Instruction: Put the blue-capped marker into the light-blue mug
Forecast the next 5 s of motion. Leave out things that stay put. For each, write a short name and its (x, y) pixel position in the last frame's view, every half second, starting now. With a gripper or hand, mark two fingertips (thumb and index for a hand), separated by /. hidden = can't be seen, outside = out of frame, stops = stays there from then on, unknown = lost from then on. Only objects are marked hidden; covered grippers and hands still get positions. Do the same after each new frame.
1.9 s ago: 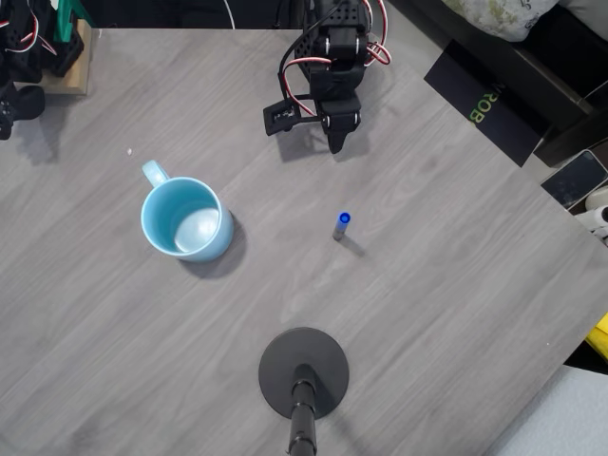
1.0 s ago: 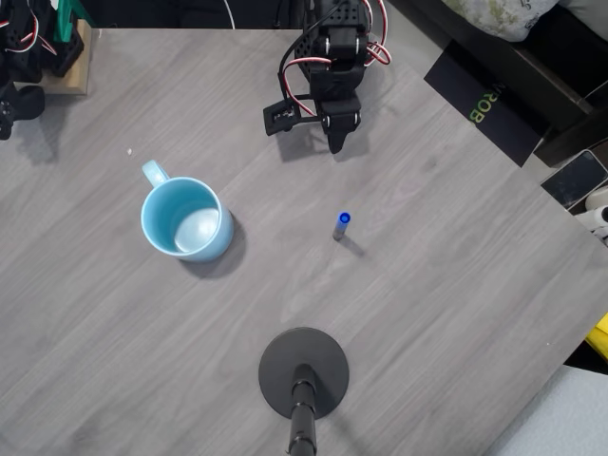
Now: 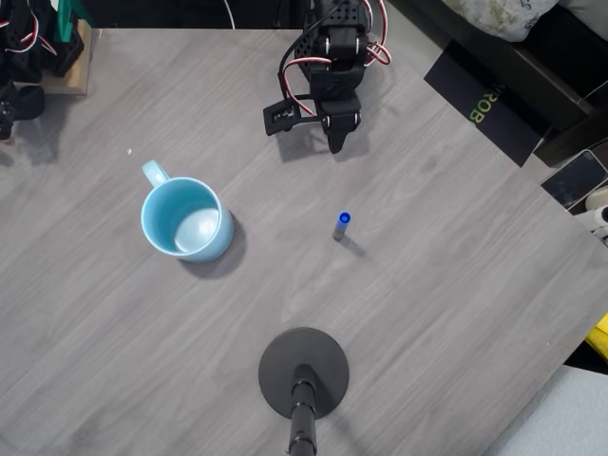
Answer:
human hand: outside (48, 125)/(21, 130) (18, 116)/(7, 119) outside outside outside outside outside outside outside outside
gripper: (333, 153)/(333, 153) (335, 153)/(335, 153) (326, 157)/(326, 157) (288, 185)/(300, 188) (316, 190)/(360, 195) (323, 176)/(380, 181) (315, 231)/(371, 237) (327, 240)/(379, 242) (332, 244)/(380, 245) (335, 250)/(346, 250) (335, 254)/(337, 254)

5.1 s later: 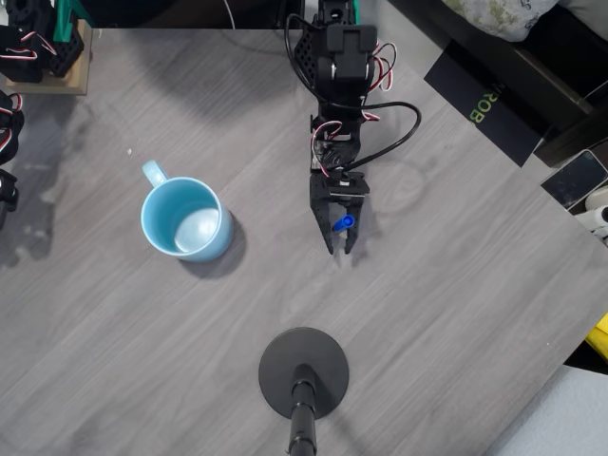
blue-capped marker: (338, 227) (320, 236) (336, 240) (343, 246) (344, 246) (339, 248) (335, 248) (333, 249) (333, 249) (328, 250) (329, 251)
gripper: (335, 256)/(346, 256) (331, 248)/(356, 248) (327, 243)/(327, 243) (330, 243)/(340, 243) (344, 244)/(358, 248) (335, 233)/(347, 240) (326, 225)/(341, 229) (316, 230)/(330, 234) (322, 229)/(336, 233) (322, 233)/(331, 235) (322, 235)/(329, 237)

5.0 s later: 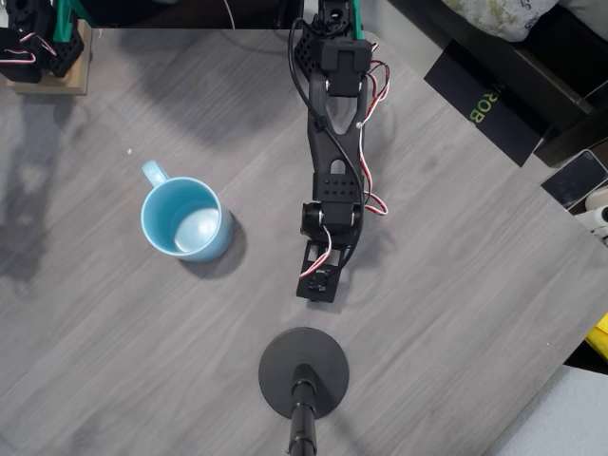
blue-capped marker: (329, 251) (331, 260) (300, 246) (282, 217) (244, 211) (234, 233) (208, 240) (202, 252) (200, 256) (192, 245) (184, 230)
gripper: (322, 235)/(329, 237) (335, 242)/(342, 245) (321, 237)/(326, 243) (309, 224)/(309, 230) (257, 221)/(252, 224) (254, 257)/(246, 259) (224, 262)/(215, 261) (209, 276)/(200, 275) (217, 285)/(207, 284) (216, 284)/(192, 282) (254, 285)/(246, 285)

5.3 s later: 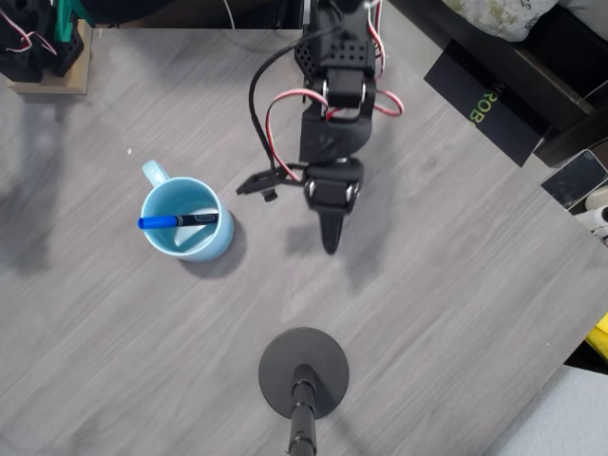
human hand: outside outside (9, 141)/(13, 171) (19, 126)/(25, 156) (27, 112)/(35, 142) (32, 97)/(41, 130) (35, 88)/(43, 123) outside outside outside outside
gripper: (332, 259)/(332, 259) (342, 214)/(342, 214) (330, 206)/(330, 206) (338, 187)/(338, 187) (341, 177)/(341, 177) (338, 163)/(338, 163) (337, 154)/(337, 154) stops

